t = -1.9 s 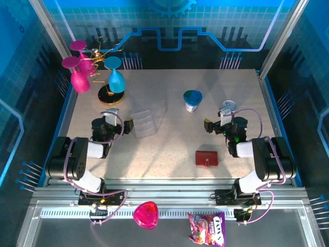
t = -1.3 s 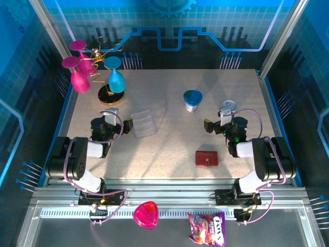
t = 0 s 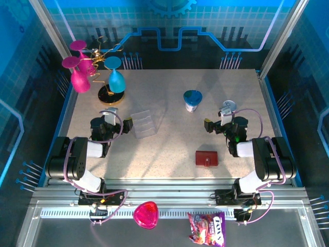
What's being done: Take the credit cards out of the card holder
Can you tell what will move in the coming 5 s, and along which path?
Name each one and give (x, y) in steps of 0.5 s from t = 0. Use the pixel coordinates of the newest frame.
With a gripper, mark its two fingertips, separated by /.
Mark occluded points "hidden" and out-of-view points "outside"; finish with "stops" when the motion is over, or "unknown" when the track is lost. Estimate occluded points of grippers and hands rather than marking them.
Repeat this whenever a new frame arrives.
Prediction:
clear plastic card stand: (143, 124) (143, 124) (143, 124) (143, 124) (143, 124) (144, 124) (156, 123) (164, 125) (168, 126) stops
red leather card holder: (207, 158) (207, 158) (207, 158) (207, 158) (207, 158) (207, 158) (207, 158) (207, 158) (207, 158) (206, 158) (196, 157)
robot's left gripper: (115, 115)/(130, 118) (114, 114)/(130, 117) (109, 108)/(126, 108) (109, 116)/(124, 112) (125, 126)/(137, 119) (133, 122)/(144, 116) (146, 118)/(157, 114) (155, 122)/(166, 118) (158, 122)/(170, 118) (157, 118)/(169, 114) (153, 117)/(164, 113)
robot's right gripper: (206, 119)/(222, 113) (207, 119)/(222, 113) (208, 116)/(224, 110) (207, 116)/(224, 111) (204, 116)/(220, 116) (202, 119)/(217, 120) (201, 120)/(215, 121) (202, 121)/(216, 122) (203, 130)/(216, 135) (205, 150)/(219, 157) (191, 151)/(206, 157)

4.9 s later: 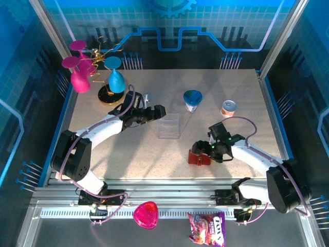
red leather card holder: (199, 157) (181, 154) (167, 156) stops
robot's left gripper: (153, 117)/(165, 113) (150, 118)/(162, 114) (148, 127)/(158, 123) (154, 141)/(161, 138) (157, 148)/(164, 144) (156, 153)/(164, 149) (157, 157)/(165, 153) (159, 160)/(166, 157) (157, 155)/(164, 151) (153, 149)/(157, 145) (154, 150)/(158, 145)
robot's right gripper: (194, 152)/(209, 158) (176, 147)/(191, 150) (161, 146)/(175, 148) (173, 150)/(186, 153) (171, 154)/(180, 157) (170, 153)/(177, 156) (168, 148)/(174, 151) (169, 151)/(174, 152) (175, 147)/(181, 147) (169, 150)/(174, 148) (173, 158)/(174, 153)

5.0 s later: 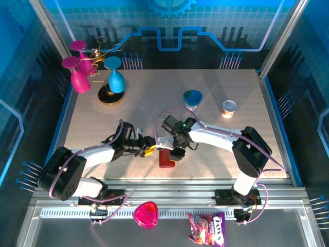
robot's left gripper: (154, 150)/(158, 145) (153, 150)/(157, 145) (150, 150)/(153, 145) (150, 150)/(153, 145) (149, 150)/(153, 145) (149, 151)/(152, 146) (149, 149)/(153, 144) (153, 151)/(157, 146) (160, 149)/(161, 148) (160, 151)/(161, 151) (161, 152)/(161, 152)
robot's right gripper: (173, 158)/(174, 153) (172, 155)/(172, 149) (171, 158)/(170, 152) (170, 159)/(169, 153) (170, 159)/(169, 155) (170, 158)/(169, 156) (167, 157)/(167, 156) (167, 156)/(167, 156) (165, 155)/(165, 155) (166, 153)/(166, 153) (168, 152)/(168, 152)

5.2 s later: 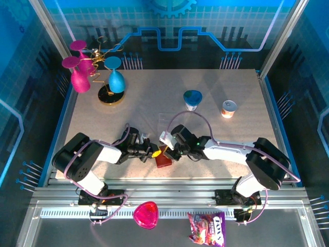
red leather card holder: (163, 156) (163, 156) (163, 156) (164, 155) (165, 153) (165, 153) (165, 153) (165, 153) (165, 153) (166, 153) (168, 151)
robot's left gripper: (161, 152)/(161, 152) (160, 152)/(160, 152) (160, 152)/(160, 152) (160, 151)/(160, 151) (159, 152)/(159, 152) (159, 153)/(159, 153) (158, 152)/(158, 152) (157, 152)/(159, 150) (157, 152)/(159, 149) (158, 150)/(160, 148) (157, 143)/(160, 140)
robot's right gripper: (166, 152)/(167, 150) (163, 160)/(166, 154) (165, 158)/(167, 152) (164, 152)/(164, 152) (169, 148)/(169, 148) (178, 145)/(178, 145) (173, 144)/(180, 142) (165, 145)/(172, 143) (169, 147)/(174, 145) (174, 147)/(174, 147) (179, 145)/(179, 145)

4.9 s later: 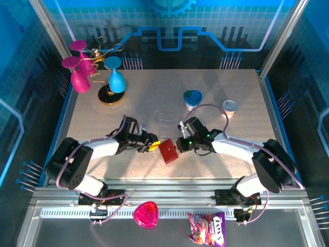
robot's left gripper: (158, 145)/(160, 142) (153, 139)/(155, 136) (151, 138)/(153, 135) (158, 136)/(160, 134) (166, 141)/(168, 139) (172, 147)/(175, 145) (178, 149)/(181, 147) (179, 148)/(181, 146) (179, 148)/(181, 146) (175, 147)/(177, 145) (168, 151)/(171, 149)
robot's right gripper: (178, 145)/(178, 145) (178, 145)/(178, 145) (169, 143)/(169, 143) (172, 144)/(172, 144) (180, 147)/(180, 147) (186, 147)/(186, 147) (190, 149)/(193, 149) (183, 144)/(186, 144) (173, 153)/(176, 153) (178, 153)/(181, 153) (179, 150)/(182, 150)

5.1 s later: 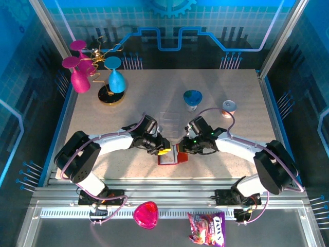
robot's right gripper: (179, 150)/(182, 151) (180, 152)/(183, 152) (183, 155)/(184, 155) (184, 154)/(185, 154) (179, 149)/(180, 149) (173, 151)/(176, 152) stops

